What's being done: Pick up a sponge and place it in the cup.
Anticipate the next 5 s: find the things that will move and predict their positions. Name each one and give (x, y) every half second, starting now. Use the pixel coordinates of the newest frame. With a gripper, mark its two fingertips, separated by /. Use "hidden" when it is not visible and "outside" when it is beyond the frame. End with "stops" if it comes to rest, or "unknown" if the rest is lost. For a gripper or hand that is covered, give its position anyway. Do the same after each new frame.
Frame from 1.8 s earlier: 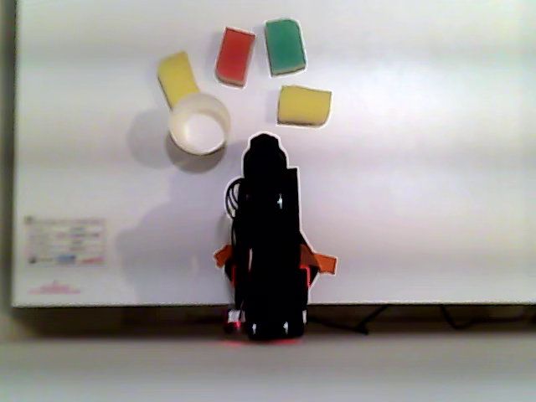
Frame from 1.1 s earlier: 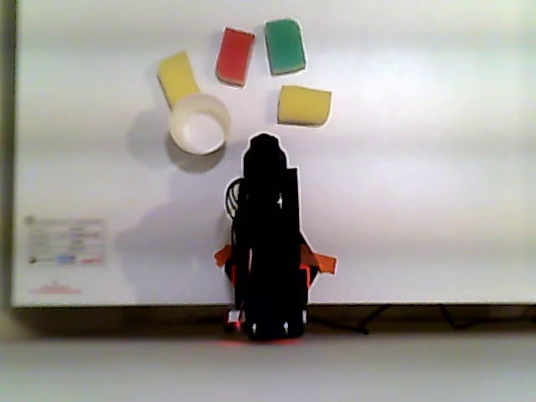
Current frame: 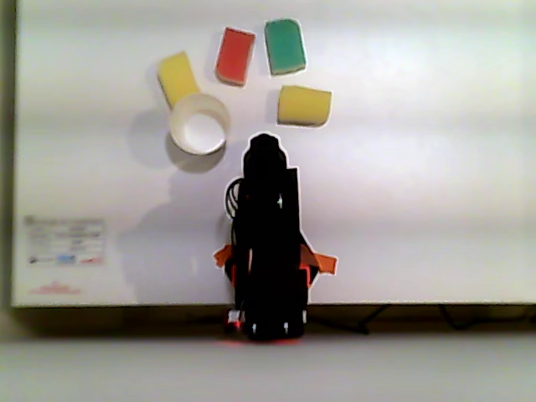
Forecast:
black robot gripper: (262, 144)/(268, 144) (262, 144)/(268, 144) (262, 144)/(267, 144) (263, 151)/(269, 151) (268, 148)/(275, 148) (282, 124)/(292, 126) (295, 111)/(317, 115) (287, 103)/(323, 110) (282, 101)/(324, 109) (284, 102)/(322, 109) (292, 98)/(319, 104)

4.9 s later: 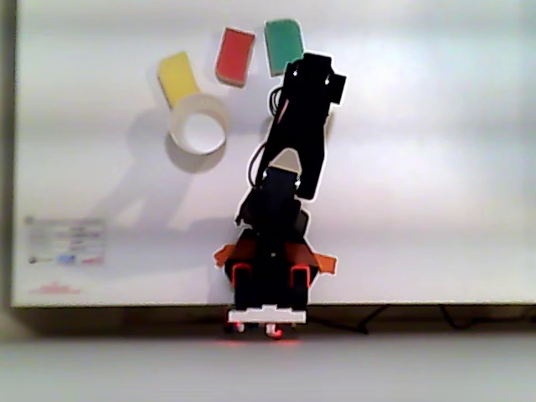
black robot gripper: (291, 102)/(318, 107) (292, 84)/(319, 89) (272, 83)/(299, 86) (239, 96)/(267, 95) (215, 108)/(242, 102) (209, 116)/(235, 109) (206, 124)/(233, 116) (203, 127)/(229, 117) (196, 121)/(223, 111) (188, 118)/(221, 106) (215, 127)/(244, 119)

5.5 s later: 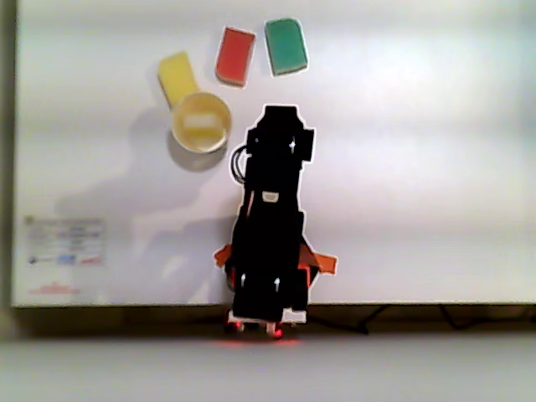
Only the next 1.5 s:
black robot gripper: (267, 142)/(282, 144) (266, 151)/(276, 152) stops

